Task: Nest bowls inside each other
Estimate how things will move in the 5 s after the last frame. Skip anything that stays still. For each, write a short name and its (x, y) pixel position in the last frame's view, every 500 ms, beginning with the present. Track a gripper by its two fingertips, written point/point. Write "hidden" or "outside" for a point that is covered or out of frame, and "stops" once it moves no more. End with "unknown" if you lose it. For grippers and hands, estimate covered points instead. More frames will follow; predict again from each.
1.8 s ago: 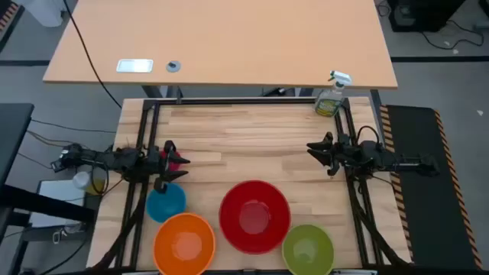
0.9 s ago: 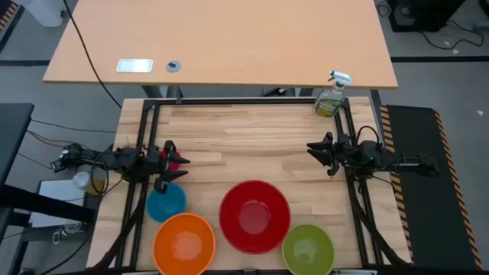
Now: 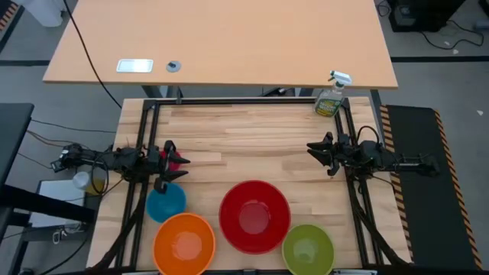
robot's left gripper: (190, 163)/(188, 172) (190, 163)/(188, 172) (189, 162)/(187, 171) (182, 159)/(179, 170) (188, 166)/(185, 175) (191, 196)/(187, 206) (193, 208)/(189, 219) (197, 207)/(192, 219) (196, 207)/(192, 219) (190, 215)/(184, 226) (187, 219)/(181, 231)
robot's right gripper: (307, 150)/(306, 145) (307, 150)/(306, 145) (307, 149)/(306, 144) (313, 143)/(312, 138) (297, 145)/(298, 140) (260, 162)/(262, 156) (246, 180)/(248, 173) (246, 194)/(248, 187) (241, 202)/(242, 195) (233, 217)/(234, 210) (230, 242)/(229, 234)

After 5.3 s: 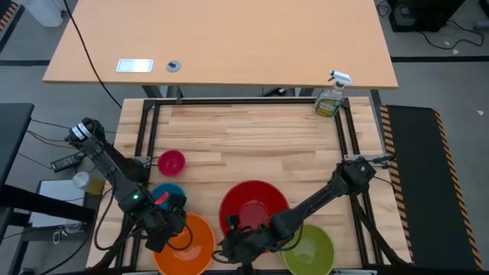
red bowl: (254, 217) (254, 217) (254, 217) (256, 215) (256, 215) (257, 214) (259, 211) (262, 209) (262, 209) (263, 209) (266, 205)
orange bowl: (184, 245) (184, 245) (184, 245) (177, 243) (176, 242) (178, 242) (185, 242) (193, 240) (195, 239) (198, 237) (203, 236)
robot's right gripper: (220, 255)/(219, 247) (217, 264)/(213, 255) (215, 261)/(207, 250) (208, 239)/(203, 229) (201, 262)/(195, 251) (201, 236)/(197, 226) (208, 228)/(204, 218) (206, 216)/(205, 205) (208, 214)/(209, 203) (211, 215)/(212, 206) (211, 207)/(211, 206)

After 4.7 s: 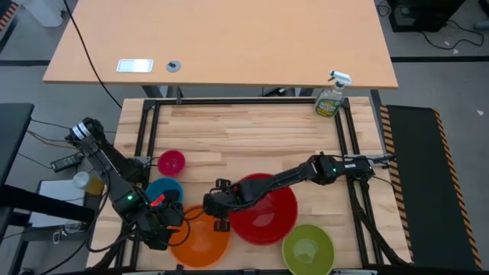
red bowl: (263, 209) (269, 202) (270, 201) (272, 200) (273, 199) (269, 199) (261, 197) (260, 205) (261, 212) stops
orange bowl: (199, 236) (206, 235) (209, 229) (209, 220) (220, 214) (248, 195) (261, 193) (261, 205) (260, 213) stops
robot's left gripper: (183, 217)/(180, 230) (180, 219)/(176, 232) (180, 222)/(176, 236) (179, 217)/(175, 231) (187, 211)/(181, 225) (209, 190)/(206, 205) (221, 179)/(219, 194) (220, 179)/(217, 194) (215, 184)/(213, 199) (210, 194)/(207, 208) (210, 199)/(206, 212)
robot's right gripper: (213, 212)/(213, 207) (210, 205)/(211, 204) (211, 198)/(211, 198) (212, 189)/(212, 189) (222, 183)/(222, 183) (257, 171)/(257, 171) (266, 176)/(266, 176) (269, 179)/(270, 178) (265, 183)/(268, 175) (288, 212)/(290, 202) (308, 220)/(313, 212)

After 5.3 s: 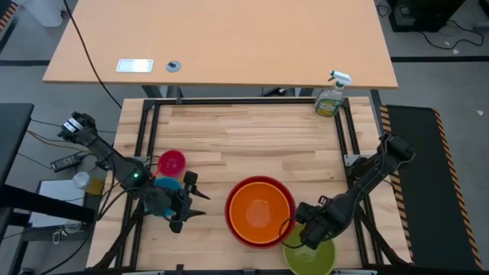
green bowl: (309, 251) (310, 250) (307, 251) (284, 233) (256, 208) stops
blue bowl: (164, 197) (164, 197) (164, 197) (164, 197) (164, 197) (164, 197) (164, 197) (170, 198) (184, 200) (198, 202) (221, 205)
small pink bowl: (171, 163) (171, 163) (171, 163) (171, 163) (171, 163) (171, 163) (171, 163) (172, 161) (173, 158) (174, 155) (175, 154)
robot's left gripper: (210, 199)/(206, 212) (211, 200)/(207, 213) (211, 199)/(207, 212) (204, 198)/(201, 210) (198, 201)/(194, 214) (189, 203)/(186, 216) (180, 204)/(180, 216) (172, 202)/(173, 214) (168, 204)/(168, 204) (186, 219)/(186, 219) (212, 218)/(211, 219)
robot's right gripper: (310, 230)/(314, 222) (314, 225)/(315, 223) (318, 226)/(318, 226) (282, 194)/(282, 193) (267, 188)/(268, 187) (266, 191)/(271, 182) (273, 178)/(279, 170) (273, 182)/(280, 173) (272, 182)/(279, 173) (276, 189)/(282, 180) (293, 192)/(297, 184)

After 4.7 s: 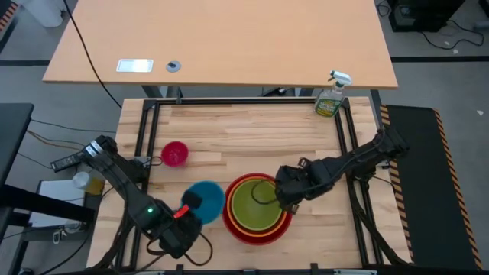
blue bowl: (203, 202) (232, 207) (254, 211) stops
small pink bowl: (175, 154) (175, 154) (175, 154) (175, 154) (175, 154) (175, 154) (175, 154) (175, 154) (175, 154) (178, 154) (193, 163)
robot's left gripper: (195, 221)/(195, 221) (225, 224)/(225, 225) (241, 216)/(241, 216) (244, 218)/(236, 224) (248, 214)/(242, 222) (245, 215)/(238, 222) (206, 200)/(201, 208) (184, 160)/(186, 168) (181, 158)/(184, 166) (180, 159)/(181, 163) (193, 166)/(193, 166)
robot's right gripper: (285, 192)/(290, 183) (297, 194)/(300, 186) (296, 190)/(299, 184) (294, 190)/(297, 184) (293, 189)/(295, 183) (292, 190)/(294, 183) (290, 191)/(293, 184) (287, 188)/(290, 182) stops

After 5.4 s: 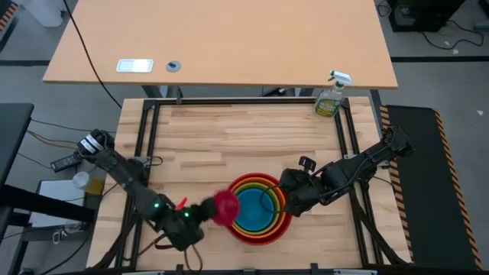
small pink bowl: (224, 208) (245, 208) (253, 205) (250, 212) stops
robot's left gripper: (218, 209)/(218, 209) (235, 219)/(235, 219) (245, 216)/(244, 217) (239, 214)/(230, 223) (229, 224)/(221, 233) (210, 202)/(205, 211) (196, 179)/(193, 188) (190, 172)/(189, 181) (185, 174)/(183, 183) (186, 189)/(181, 197) (185, 189)/(181, 197)
robot's right gripper: (285, 189)/(287, 183) (284, 187)/(286, 180) (283, 186)/(285, 180) (283, 187)/(286, 180) (282, 188)/(285, 182) (284, 182)/(286, 177) (292, 160)/(292, 158) (314, 143)/(314, 142) (319, 135)/(319, 135) (313, 137)/(313, 137) (313, 137)/(313, 137)

